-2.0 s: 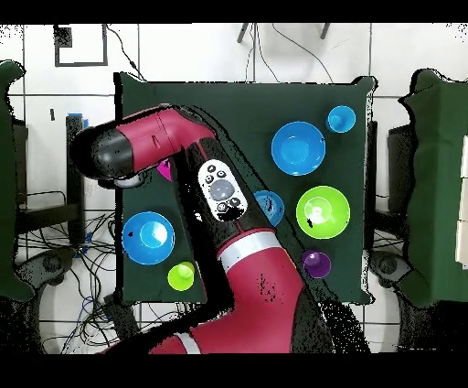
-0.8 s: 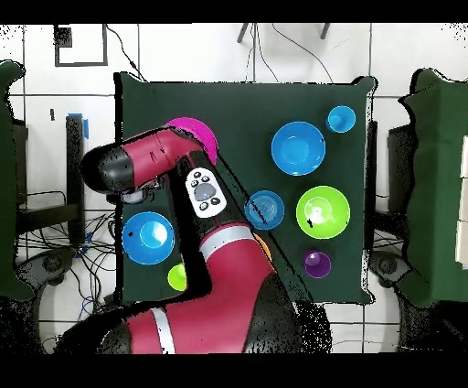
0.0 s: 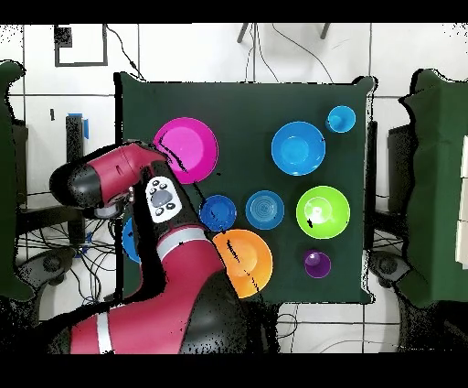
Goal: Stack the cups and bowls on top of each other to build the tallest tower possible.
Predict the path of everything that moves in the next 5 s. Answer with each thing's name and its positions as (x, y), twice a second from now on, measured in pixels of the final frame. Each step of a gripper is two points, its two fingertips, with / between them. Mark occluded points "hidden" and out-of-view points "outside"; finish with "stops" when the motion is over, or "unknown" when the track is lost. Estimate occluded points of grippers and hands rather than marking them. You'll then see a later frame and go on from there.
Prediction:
gripper: (126, 200)/(126, 200) (119, 188)/(119, 188) (118, 173)/(118, 173) (124, 169)/(124, 169) (134, 170)/(134, 170) (139, 167)/(139, 167) (139, 164)/(139, 164) (142, 162)/(142, 162) (148, 161)/(148, 161) (153, 160)/(153, 160) (158, 158)/(158, 158)

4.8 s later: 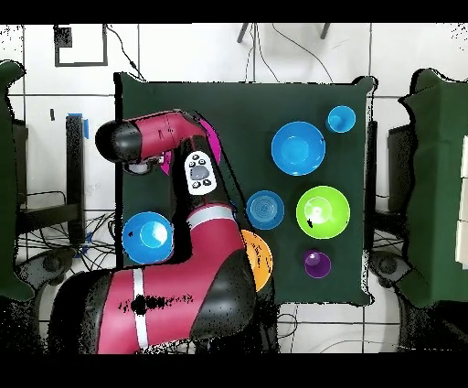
large pink bowl: (188, 149) (200, 144) (213, 141) (216, 139) (217, 139) (219, 137) (224, 134) (229, 132) stops
gripper: (155, 160)/(155, 160) (166, 156)/(166, 156) (181, 154)/(181, 154) (184, 154)/(184, 154) (184, 155)/(184, 155) (186, 153)/(186, 153) (193, 148)/(193, 148) (196, 148)/(196, 148) (195, 148)/(195, 148) (190, 148)/(190, 148) (173, 146)/(173, 146)

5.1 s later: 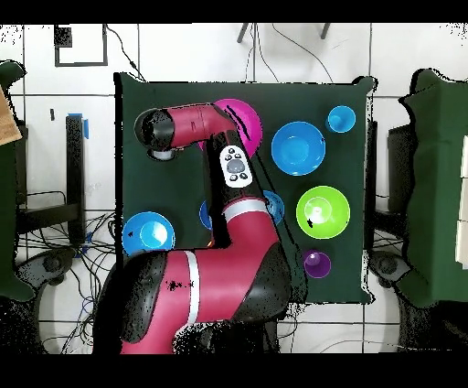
gripper: (171, 145)/(171, 145) (164, 133)/(164, 133) (166, 121)/(166, 121) (168, 111)/(168, 111) (176, 96)/(176, 96) (193, 87)/(193, 87) (201, 87)/(201, 87) (201, 85)/(201, 85) (212, 82)/(212, 82) (225, 79)/(225, 79) (225, 83)/(225, 83)

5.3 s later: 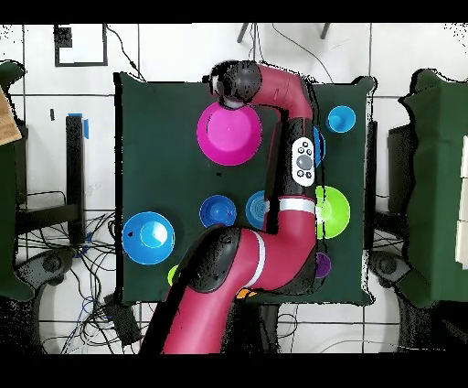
large pink bowl: (230, 132) (230, 132) (230, 133) (230, 133) (230, 133) (230, 134) (230, 139) (230, 144) (230, 148) stops
gripper: (224, 87)/(224, 87) (224, 90)/(224, 90) (226, 98)/(226, 98) (235, 98)/(235, 98) (238, 97)/(238, 97) (235, 103)/(235, 103) (236, 106)/(236, 106) (236, 113)/(236, 113) (235, 116)/(235, 116) (235, 117)/(235, 117) (235, 110)/(235, 110)

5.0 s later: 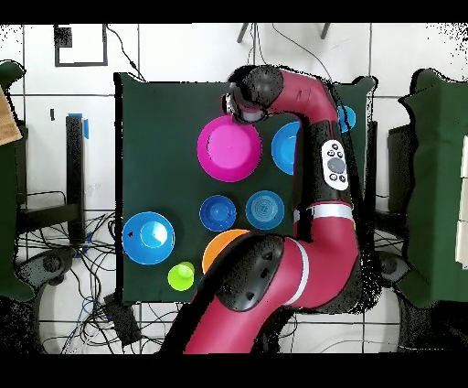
gripper: (235, 110)/(235, 110) (237, 94)/(237, 94) (230, 85)/(230, 85) (224, 84)/(224, 84) (216, 92)/(216, 92) (200, 100)/(200, 100) (194, 129)/(194, 129) (207, 161)/(207, 161) (227, 185)/(227, 185) (236, 211)/(236, 211) (240, 223)/(240, 223)

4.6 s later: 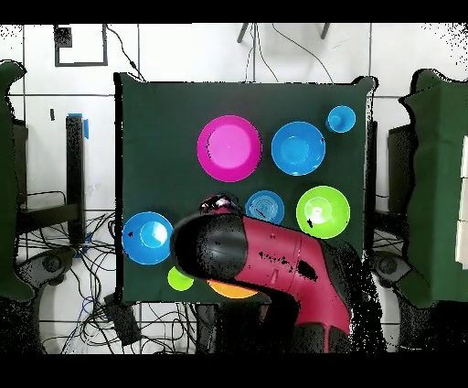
gripper: (237, 215)/(237, 215) (242, 225)/(242, 225) (248, 238)/(248, 238) (248, 246)/(248, 246) (247, 245)/(247, 245) (250, 238)/(250, 238) (250, 234)/(250, 234) (249, 238)/(249, 238) (243, 243)/(243, 243) (242, 244)/(242, 244) (243, 240)/(243, 240)

